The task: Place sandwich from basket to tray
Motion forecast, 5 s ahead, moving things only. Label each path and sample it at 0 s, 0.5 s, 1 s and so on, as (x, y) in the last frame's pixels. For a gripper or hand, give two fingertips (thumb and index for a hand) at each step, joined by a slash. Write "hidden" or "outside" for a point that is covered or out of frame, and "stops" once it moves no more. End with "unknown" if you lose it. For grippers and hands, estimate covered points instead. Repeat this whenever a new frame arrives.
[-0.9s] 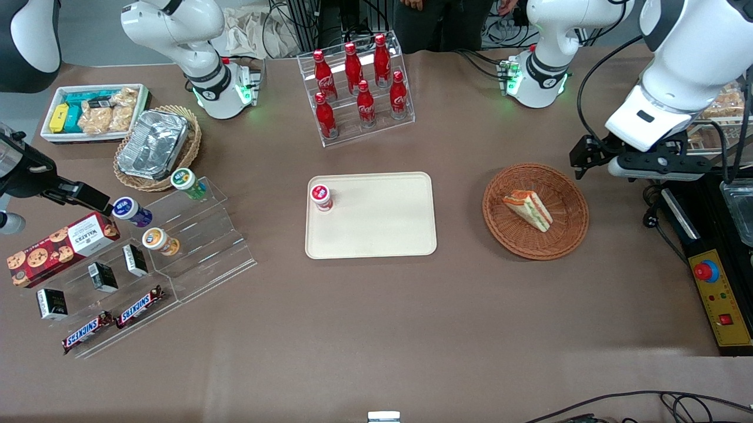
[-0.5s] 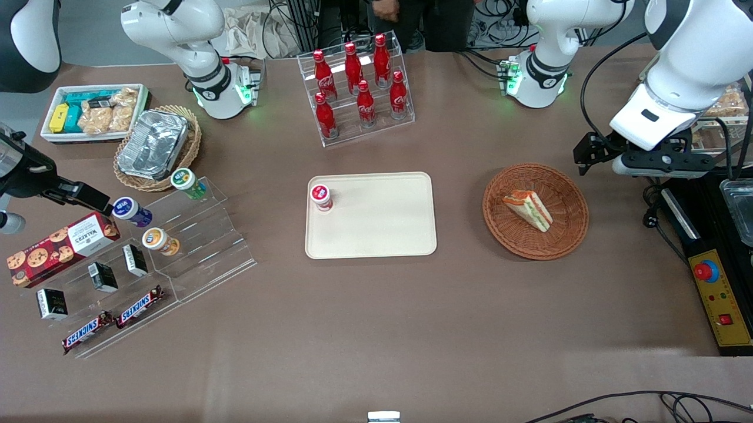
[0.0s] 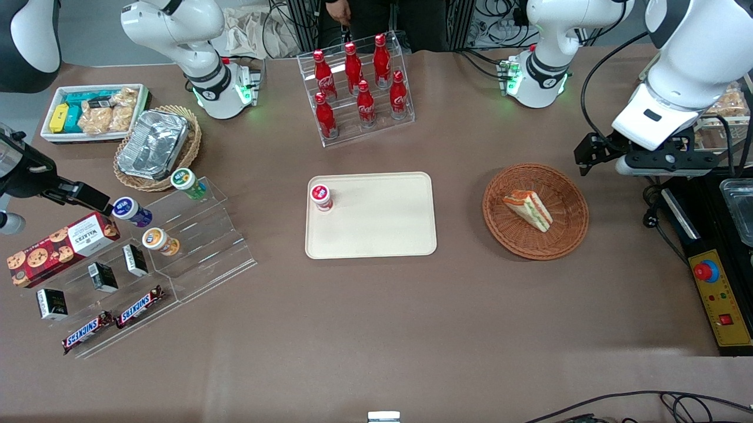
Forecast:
gripper: (583, 173)/(630, 173) (566, 180)/(603, 163) (552, 184)/(580, 159) (538, 197)/(560, 172) (529, 199)/(548, 175) (525, 207)/(543, 183) (522, 213)/(539, 190) (517, 216)/(534, 194) (524, 213)/(531, 204) (540, 201)/(546, 196) (512, 182)/(520, 179)

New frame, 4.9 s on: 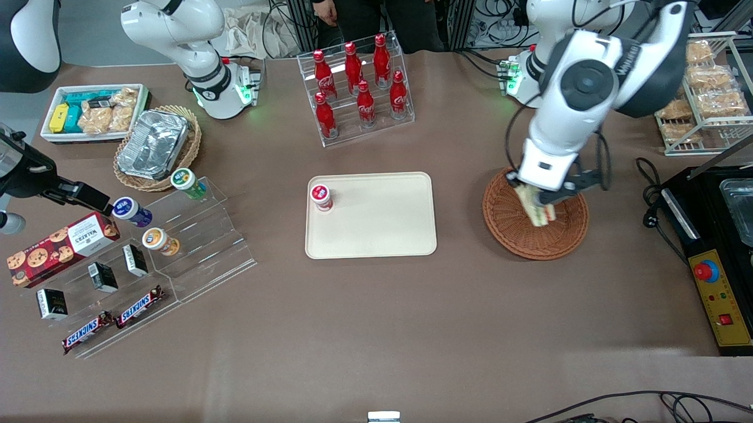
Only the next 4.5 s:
wrapped triangular sandwich: (535, 204) (472, 195) (435, 199) (425, 205) (417, 211) stops
hand on the left: (337, 19)/(333, 25) (337, 19)/(333, 25) (337, 19)/(333, 25) (337, 19)/(333, 25) (337, 19)/(333, 25) (337, 19)/(334, 25) (338, 18)/(334, 24) (338, 18)/(334, 23) (342, 16)/(338, 22) (354, 14)/(351, 21)
hand on the right: outside outside outside outside outside outside outside outside (433, 3)/(436, 5) (448, 6)/(452, 11)
gripper: (525, 186)/(533, 183) (461, 175)/(469, 174) (429, 182)/(436, 182) (420, 193)/(427, 194) (411, 201)/(417, 201) (409, 204)/(420, 205) (411, 205)/(444, 203) (454, 213)/(493, 208) (514, 194)/(556, 192) (572, 179)/(615, 181)

